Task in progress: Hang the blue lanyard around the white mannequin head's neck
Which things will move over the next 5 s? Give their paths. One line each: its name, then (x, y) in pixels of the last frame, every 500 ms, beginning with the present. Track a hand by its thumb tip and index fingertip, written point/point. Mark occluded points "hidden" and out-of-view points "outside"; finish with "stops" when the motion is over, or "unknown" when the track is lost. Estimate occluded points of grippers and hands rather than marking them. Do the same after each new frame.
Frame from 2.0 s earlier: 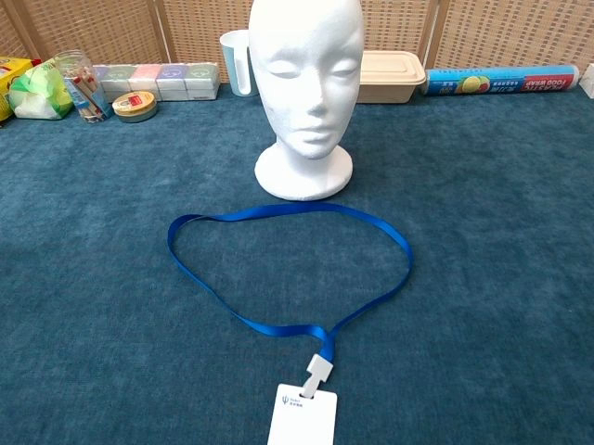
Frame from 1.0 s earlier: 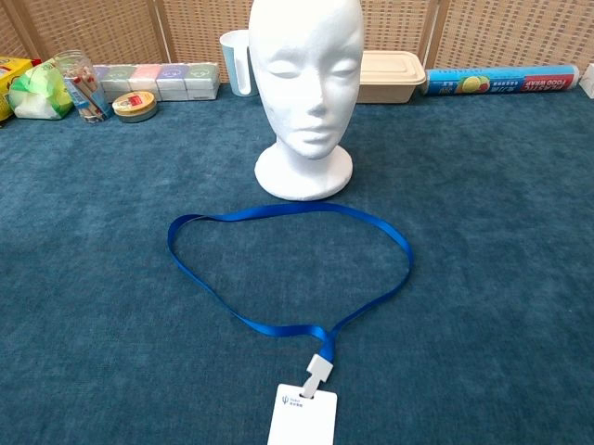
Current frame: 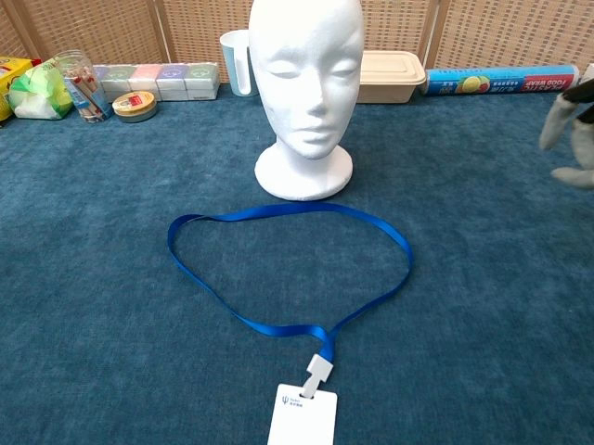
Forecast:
right robot hand: (554, 173)/(545, 146) (475, 202)/(466, 176) (415, 225)/(407, 201) (391, 237)/(384, 214) (377, 238)/(371, 217) (376, 238)/(372, 217) (387, 240)/(383, 220) (398, 234)/(394, 214) (403, 230)/(399, 210) stops

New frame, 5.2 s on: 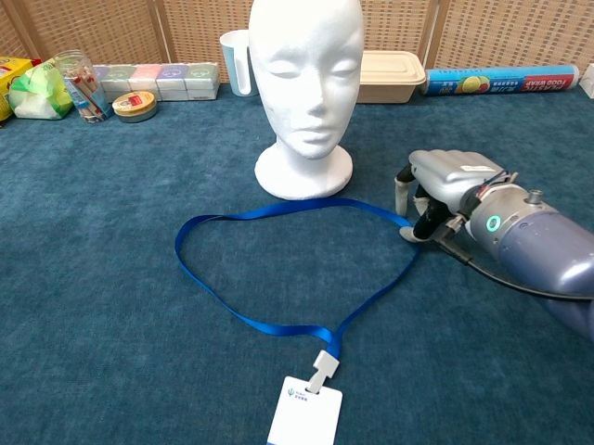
left robot hand: outside outside outside outside (41, 189)/(37, 155) (131, 203)/(125, 179) (176, 215)/(170, 196) (195, 222)/(188, 204) (205, 226)/(198, 211) (201, 223)/(190, 216) (200, 225)/(189, 218)
right robot hand: (402, 231)/(402, 215) (400, 225)/(403, 217) (400, 223)/(403, 218) (392, 216)/(394, 209) (386, 215)/(388, 209) (389, 220)/(391, 213) (395, 223)/(397, 216) (401, 225)/(402, 219) (405, 227)/(407, 222) (404, 231)/(406, 224) (404, 234)/(406, 228)

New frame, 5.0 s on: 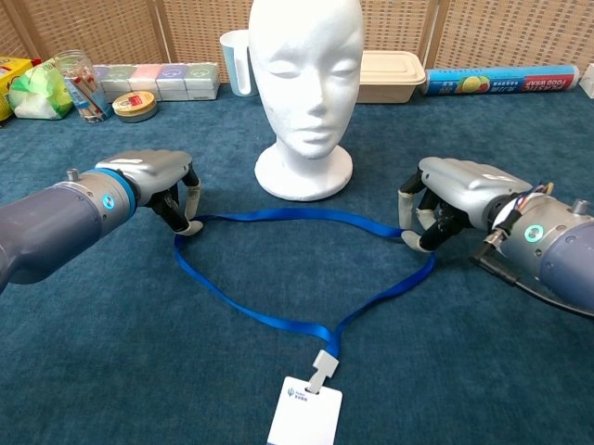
blue lanyard with ID badge: (304, 312) (304, 312) (304, 307) (303, 291) (296, 255) (305, 173) (317, 113) (322, 96) (317, 93) (314, 92) (323, 109)
left robot hand: (200, 225)/(189, 219) (197, 218)/(185, 214) (190, 200)/(179, 197) (183, 163)/(168, 160) (162, 101)/(143, 97) outside outside outside outside outside outside
right robot hand: (404, 235)/(406, 228) (403, 233)/(405, 227) (404, 222)/(407, 217) (411, 190)/(413, 183) (414, 125)/(417, 118) outside outside outside outside outside outside

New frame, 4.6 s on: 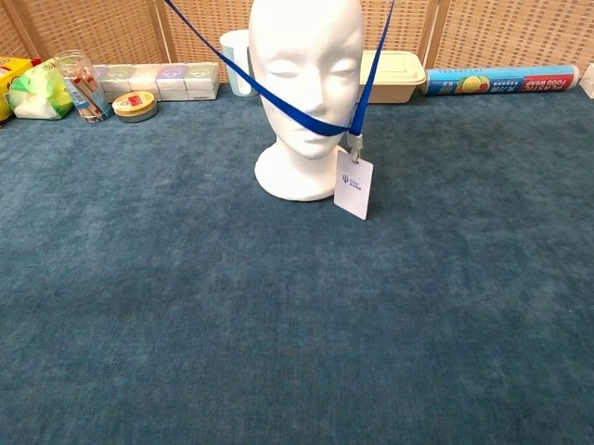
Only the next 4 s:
blue lanyard with ID badge: (314, 91) (327, 116) (325, 121) (322, 150) (320, 173) stops
robot's left hand: outside outside outside outside (171, 4) (82, 53) outside outside outside

